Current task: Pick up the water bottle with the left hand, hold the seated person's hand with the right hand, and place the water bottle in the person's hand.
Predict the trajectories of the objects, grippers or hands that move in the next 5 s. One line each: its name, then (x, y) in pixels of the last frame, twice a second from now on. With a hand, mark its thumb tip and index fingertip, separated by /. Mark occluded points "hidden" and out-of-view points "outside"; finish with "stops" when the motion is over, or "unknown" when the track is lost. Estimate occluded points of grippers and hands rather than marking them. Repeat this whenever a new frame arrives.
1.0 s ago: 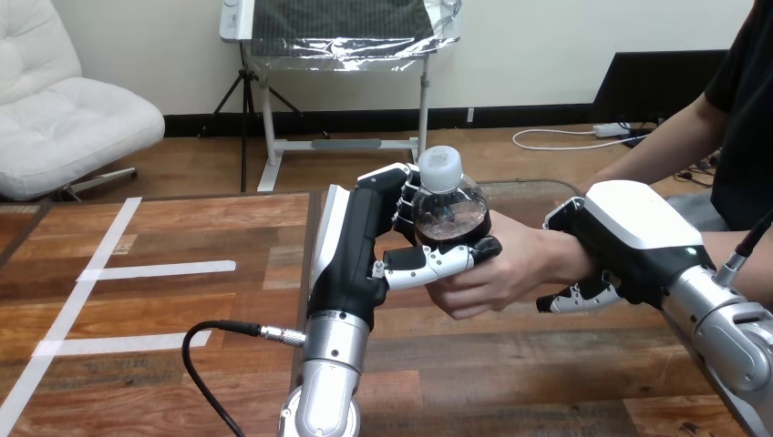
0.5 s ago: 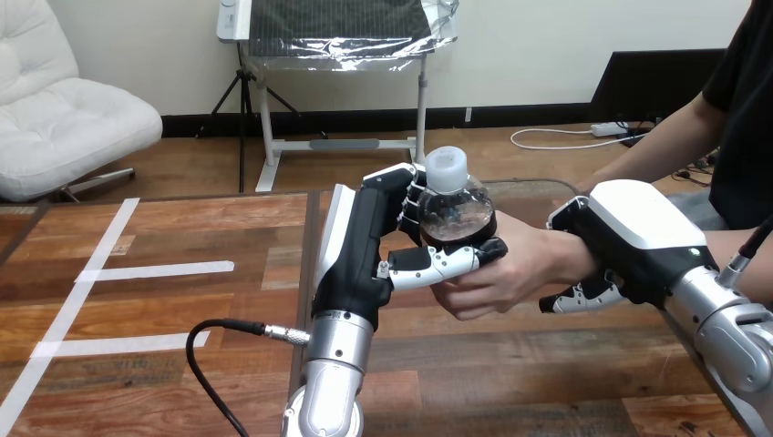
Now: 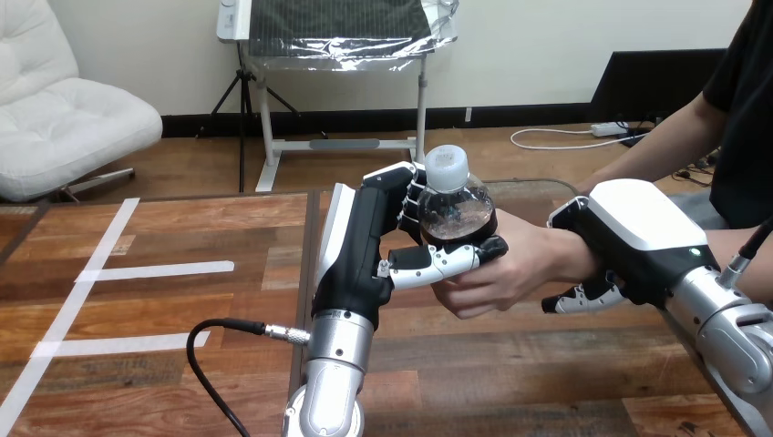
clear water bottle with white cap: (460, 232) (464, 227) (469, 222) (481, 218) (493, 233) (494, 254) (493, 258) (489, 260) (493, 258) (496, 254) (499, 250)
left robot hand: (505, 245)/(428, 170) (507, 246)/(436, 168) (523, 251)/(450, 154) (543, 251)/(459, 133) (542, 246)/(451, 128) (541, 244)/(451, 128) (541, 244)/(451, 128) (536, 234)/(443, 124) (496, 200)/(431, 116) (449, 214)/(403, 135) (411, 226)/(380, 150)
right robot hand: (543, 305)/(550, 228) (553, 307)/(552, 226) (554, 307)/(542, 219) (553, 307)/(531, 212) (554, 311)/(531, 216) (554, 315)/(531, 220) (551, 310)/(529, 215) (545, 299)/(530, 196) (518, 261)/(525, 162) (524, 237)/(527, 152) (528, 218)/(529, 145)
person's left hand: (470, 215)/(432, 280) (474, 212)/(438, 277) (479, 211)/(438, 259) (487, 214)/(444, 246) (498, 226)/(461, 268) (498, 244)/(465, 287) (496, 251)/(467, 290) (493, 250)/(464, 286) (498, 247)/(467, 276) (503, 246)/(469, 270) (507, 245)/(471, 266)

